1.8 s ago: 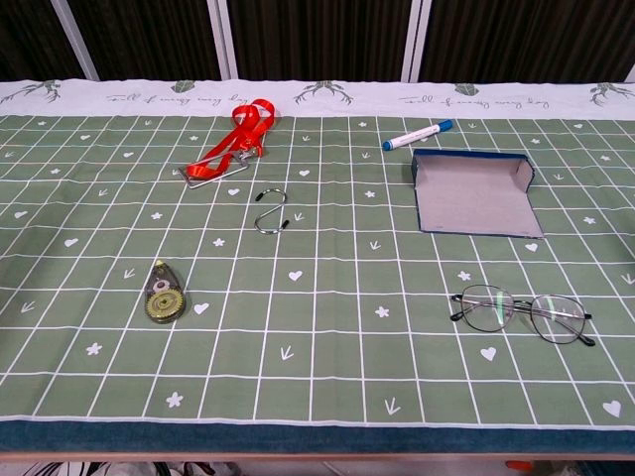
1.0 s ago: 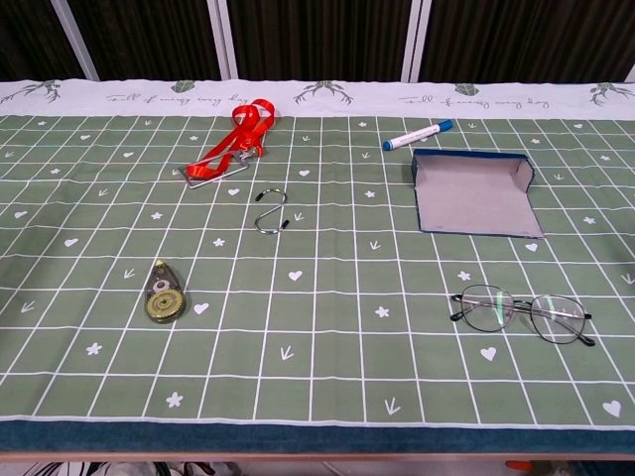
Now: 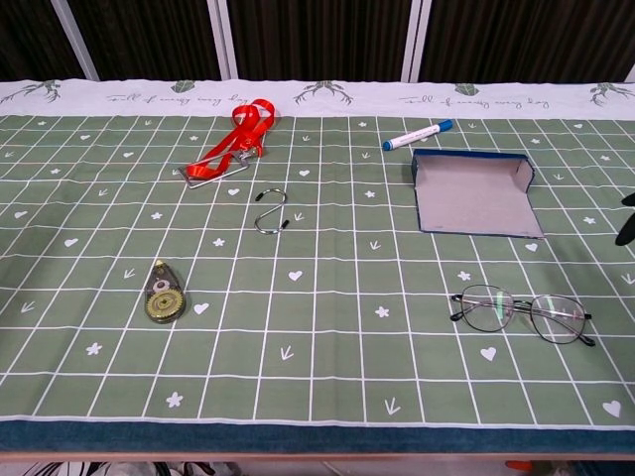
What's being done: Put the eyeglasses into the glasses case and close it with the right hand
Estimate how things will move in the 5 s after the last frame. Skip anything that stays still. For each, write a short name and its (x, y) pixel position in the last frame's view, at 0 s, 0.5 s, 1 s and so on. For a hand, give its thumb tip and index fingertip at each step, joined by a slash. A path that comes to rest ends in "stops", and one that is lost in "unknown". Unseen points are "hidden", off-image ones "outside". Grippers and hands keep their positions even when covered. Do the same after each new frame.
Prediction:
black wire-frame eyeglasses: (522, 314) (522, 314) (522, 314) (522, 314) (522, 314) (522, 313) (519, 310) (510, 303) (507, 263) (507, 207) (501, 175)
right robot hand: (633, 290)/(617, 244) (557, 308)/(532, 268) (530, 308)/(516, 278) (523, 309)/(517, 286) (520, 309)/(521, 291) (515, 306)/(518, 291) (512, 302)/(518, 292) (506, 296)/(511, 290) (503, 259)/(508, 252) (502, 203)/(507, 196) (496, 170)/(500, 165)

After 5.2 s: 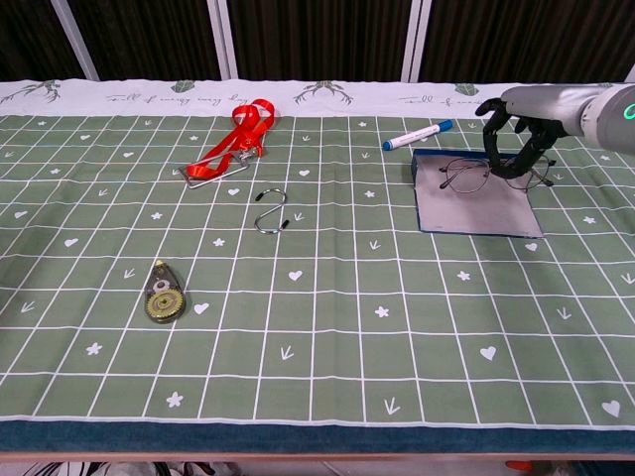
black wire-frame eyeglasses: (496, 175) (471, 178) (469, 176) (475, 176) (472, 178) (474, 186) stops
right robot hand: (491, 171)/(495, 166) (467, 175)/(471, 170) (465, 172)/(469, 167) (469, 171)/(474, 166) (467, 174)/(472, 169) (472, 175)/(459, 153) (476, 172)/(451, 115) (497, 194)/(467, 151) (502, 209)/(471, 175) (501, 213)/(471, 181) (505, 212)/(476, 181)

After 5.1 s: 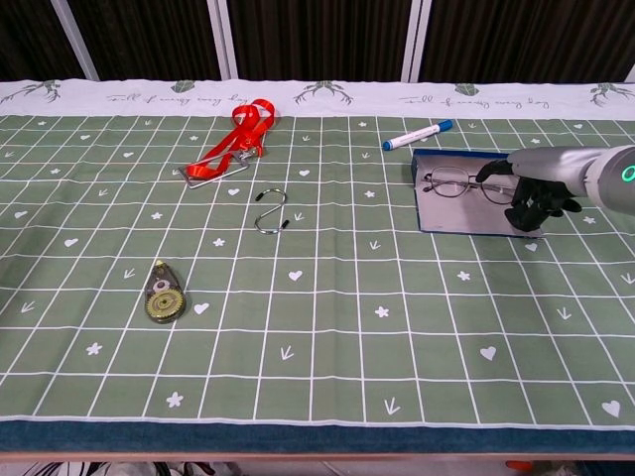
black wire-frame eyeglasses: (475, 185) (476, 179) (475, 173) stops
right robot hand: (506, 212)/(477, 180) (503, 206)/(476, 176) (497, 199)/(473, 170) (494, 194)/(473, 168) (499, 200)/(475, 158) (505, 216)/(476, 150) (504, 241)/(473, 177) (489, 239)/(462, 180) (479, 230)/(461, 189) (480, 234)/(461, 192) (481, 235)/(461, 192)

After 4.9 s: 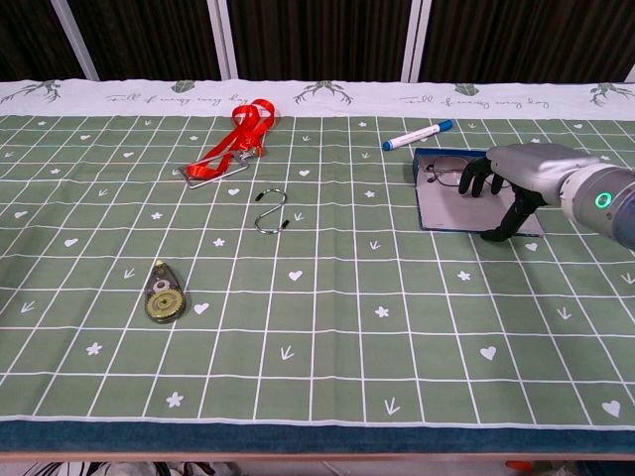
black wire-frame eyeglasses: (475, 172) (475, 170) (476, 166) (477, 165) (477, 165) (477, 165) (477, 165) (475, 168) (471, 184) hidden hidden
blue glasses case: (476, 191) (476, 187) (475, 176) (477, 172) (477, 172) (477, 173) (477, 173) (474, 175) (478, 187) (483, 198) (477, 198)
right robot hand: (481, 235)/(461, 192) (481, 228)/(460, 188) (482, 209)/(459, 180) (489, 188)/(471, 167) (491, 192)/(477, 174) (489, 194)/(481, 180) (483, 189)/(482, 181) (477, 188)/(479, 181) (487, 192)/(487, 182) (497, 192)/(496, 184) (484, 183)/(485, 176)

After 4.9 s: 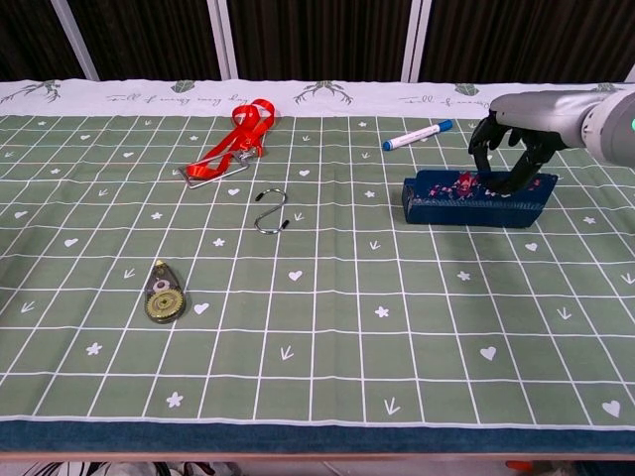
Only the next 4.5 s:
right robot hand: (485, 184)/(486, 178) (479, 176)/(482, 170) (480, 171)/(469, 163) (489, 180)/(464, 156) (507, 212)/(470, 163) (494, 210)/(467, 173) (486, 201)/(471, 171) (500, 202)/(460, 145) (589, 228)/(535, 126) outside

